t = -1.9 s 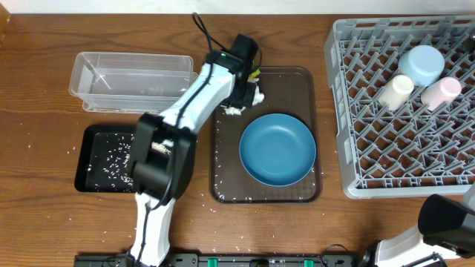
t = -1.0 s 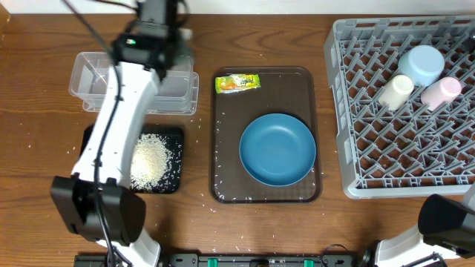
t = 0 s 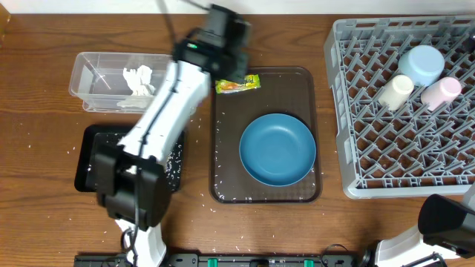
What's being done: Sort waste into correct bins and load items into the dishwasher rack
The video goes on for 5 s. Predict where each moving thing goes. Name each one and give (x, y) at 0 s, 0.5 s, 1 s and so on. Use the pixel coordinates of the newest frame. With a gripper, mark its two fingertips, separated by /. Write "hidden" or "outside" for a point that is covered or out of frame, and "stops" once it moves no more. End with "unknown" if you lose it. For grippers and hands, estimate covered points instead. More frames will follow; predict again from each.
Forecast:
yellow-green snack wrapper: (237, 83) (237, 83) (237, 83) (237, 83) (236, 86) (195, 76) (162, 76) (154, 82) stops
robot's left gripper: (230, 64)/(245, 68) (235, 83)/(248, 89) (236, 83)/(249, 90) (238, 86)/(247, 91) (242, 89)/(242, 89) (215, 47)/(216, 47) (134, 63)/(151, 46) (93, 84)/(106, 59) (33, 146)/(33, 117) (31, 154)/(29, 121) (32, 155)/(29, 119)
robot's right gripper: outside outside outside outside outside outside outside outside outside outside (454, 26)/outside

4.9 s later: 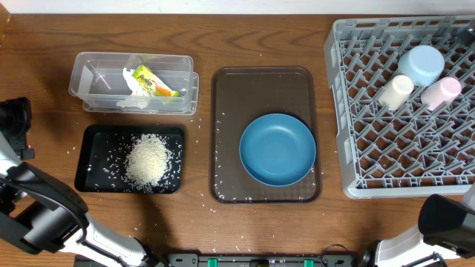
blue plate: (278, 150) (278, 150) (278, 150) (278, 150) (278, 150) (273, 142) (275, 111) (318, 100) (361, 89) (404, 79) (424, 98)
robot's right gripper: (466, 31)/outside (336, 64)/(370, 74) (235, 138)/(266, 123) (233, 168)/(254, 152) (240, 178)/(253, 168) (248, 171)/(248, 171) (244, 128)/(244, 128) (342, 67)/(342, 67) (416, 54)/(416, 54) (405, 63)/(405, 63) (431, 80)/(431, 80)

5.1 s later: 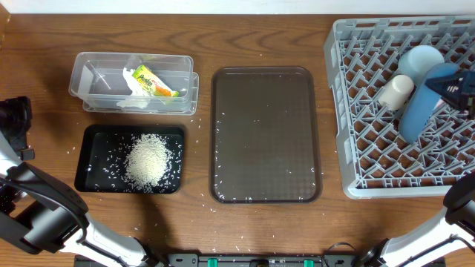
blue plate: (427, 102) (427, 101) (432, 102) (437, 103) (442, 105) (445, 108) (440, 140) (442, 144) stops
robot's right gripper: (427, 83)/(427, 83) (434, 82)/(434, 82) (431, 86)/(431, 86) (432, 92)/(433, 98) (437, 100)/(440, 108) (445, 107)/(457, 122) (447, 111)/(462, 127) (440, 109)/(456, 123) (359, 81)/(387, 84) (340, 94)/(364, 91) (339, 104)/(348, 103)

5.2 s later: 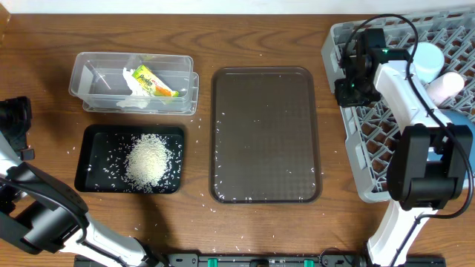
blue plate: (444, 146) (439, 149) (432, 151) stops
robot's right gripper: (341, 102)/(346, 102) (342, 95)/(343, 95) (337, 97)/(340, 97) (335, 99)/(353, 101) (348, 84)/(386, 88) (350, 130)/(392, 135) (344, 157)/(386, 166) (332, 136)/(370, 140) (323, 141)/(360, 133) (324, 154)/(362, 144) (339, 155)/(378, 148)

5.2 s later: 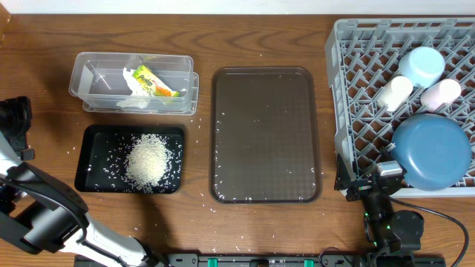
robot's left gripper: (32, 155)/(29, 119) (32, 155)/(29, 119) (32, 155)/(29, 119) (32, 155)/(29, 119) (33, 155)/(30, 118) (44, 172)/(49, 135) (77, 161)/(91, 124) (111, 179)/(139, 154) (123, 182)/(151, 160) (130, 162)/(163, 152) (131, 149)/(168, 146)

